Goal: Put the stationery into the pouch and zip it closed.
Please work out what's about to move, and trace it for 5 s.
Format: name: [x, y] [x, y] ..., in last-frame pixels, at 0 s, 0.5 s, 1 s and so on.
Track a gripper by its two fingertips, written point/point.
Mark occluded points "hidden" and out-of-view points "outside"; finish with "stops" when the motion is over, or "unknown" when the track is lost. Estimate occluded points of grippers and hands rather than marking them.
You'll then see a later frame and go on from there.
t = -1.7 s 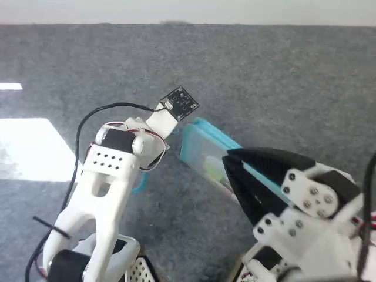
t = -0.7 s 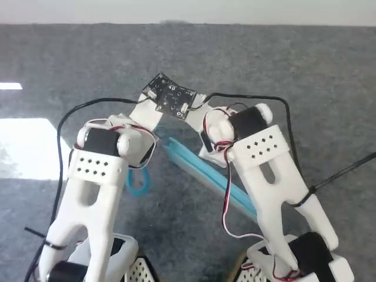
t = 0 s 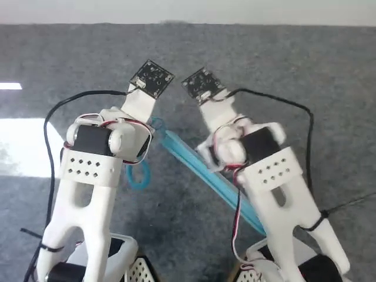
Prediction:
translucent blue zipper pouch: [212, 183] [211, 182] [210, 181] [210, 180] [210, 179] [219, 171] [224, 172] [226, 164] [231, 144] [242, 125] [246, 119]
left gripper: [141, 133]/[144, 135] [140, 131]/[143, 133] [140, 128]/[142, 130] [139, 124]/[142, 126] [138, 121]/[141, 123] [137, 119]/[140, 121] [131, 112]/[134, 113] [133, 116]/[136, 118] [133, 123]/[137, 125] [137, 127]/[143, 130] [124, 121]/[142, 123]
right gripper: [211, 147]/[230, 130] [205, 154]/[224, 138] [200, 162]/[218, 145] [194, 169]/[211, 151] [191, 169]/[202, 158] [208, 153]/[213, 148] [210, 157]/[216, 151] [211, 146]/[218, 140] [213, 116]/[223, 108] [224, 90]/[236, 82] [231, 87]/[242, 79]

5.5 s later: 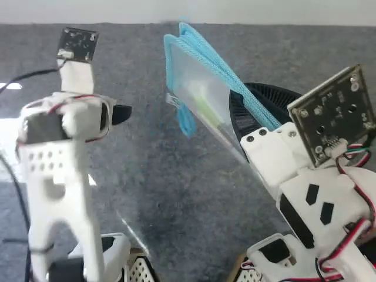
translucent blue zipper pouch: [246, 118] [244, 123] [238, 129] [229, 165] [219, 164] [209, 153] [201, 145] [204, 146] [206, 148] stops
left gripper: [97, 109]/[132, 110] [125, 114]/[174, 120] [141, 110]/[183, 117] [145, 124]/[157, 127] [147, 119]/[152, 120] [147, 109]/[152, 110] [147, 100]/[150, 101] [148, 99]/[151, 99] [148, 96]/[151, 97] [146, 92]/[149, 93] [145, 90]/[149, 92]
right gripper: [231, 90]/[241, 83] [230, 96]/[240, 89] [222, 102]/[233, 94] [264, 104]/[271, 99] [265, 103]/[271, 98] [255, 102]/[261, 97] [237, 114]/[243, 109] [208, 123]/[219, 114] [186, 130]/[201, 118] [189, 131]/[204, 119] [188, 145]/[204, 131]

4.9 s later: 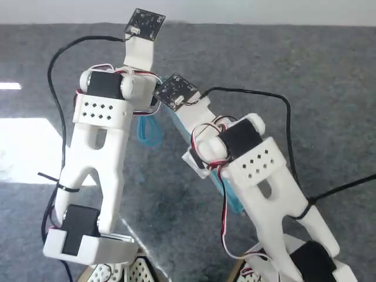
translucent blue zipper pouch: [207, 149] [211, 149] [207, 149] [218, 145] [219, 148] [209, 156] [198, 165] [195, 168] [194, 169] [210, 151] [225, 142]
left gripper: [145, 90]/[149, 92] [145, 90]/[149, 92] [144, 90]/[147, 92] [145, 90]/[149, 92] [146, 92]/[150, 94] [147, 95]/[151, 97] [148, 98]/[152, 99] [148, 98]/[152, 100] [148, 98]/[152, 100] [149, 99]/[153, 100] [153, 100]/[157, 101]
right gripper: [190, 142]/[206, 129] [181, 156]/[198, 140] [187, 143]/[194, 137] [215, 133]/[221, 127] [213, 139]/[222, 130] [198, 142]/[211, 130] [183, 146]/[201, 130] [179, 152]/[195, 138] [182, 153]/[192, 144] [202, 137]/[209, 131] [219, 123]/[227, 117]

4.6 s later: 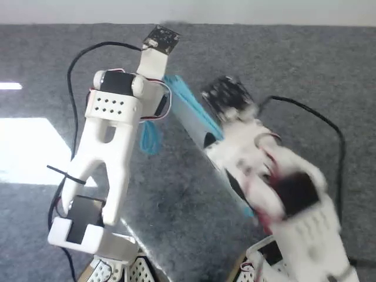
translucent blue zipper pouch: [214, 147] [228, 140] [241, 134] [217, 160] [226, 158] [235, 158] [236, 161] [236, 163] [236, 164] stops
left gripper: [150, 99]/[153, 100] [154, 100]/[157, 102] [158, 101]/[161, 103] [158, 102]/[164, 106] [149, 104]/[178, 113] [146, 114]/[178, 125] [150, 121]/[178, 130] [157, 125]/[178, 136] [155, 130]/[162, 135] [135, 130]/[138, 133] [113, 129]/[115, 131]
right gripper: [207, 133]/[214, 127] [223, 120]/[230, 115] [238, 107]/[247, 102] [246, 87]/[253, 83] [244, 88]/[251, 85] [225, 106]/[235, 99] [217, 116]/[229, 108] [223, 119]/[234, 113] [227, 120]/[232, 117] stops

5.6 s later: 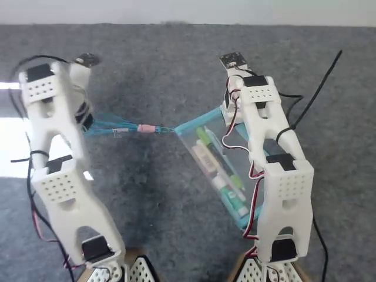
translucent blue zipper pouch: [230, 164] [220, 162] [212, 164] stops
left gripper: [86, 127]/[89, 129] [61, 73]/[98, 63] [50, 62]/[89, 46] [74, 111]/[120, 94] [90, 162]/[136, 146] [94, 174]/[138, 157] [102, 173]/[142, 162] [103, 176]/[147, 180] stops
right gripper: [227, 117]/[231, 115] [236, 106]/[243, 104] [243, 95]/[250, 93] [250, 133]/[256, 130] [252, 167]/[257, 164] [263, 180]/[268, 178] [268, 186]/[273, 184] stops

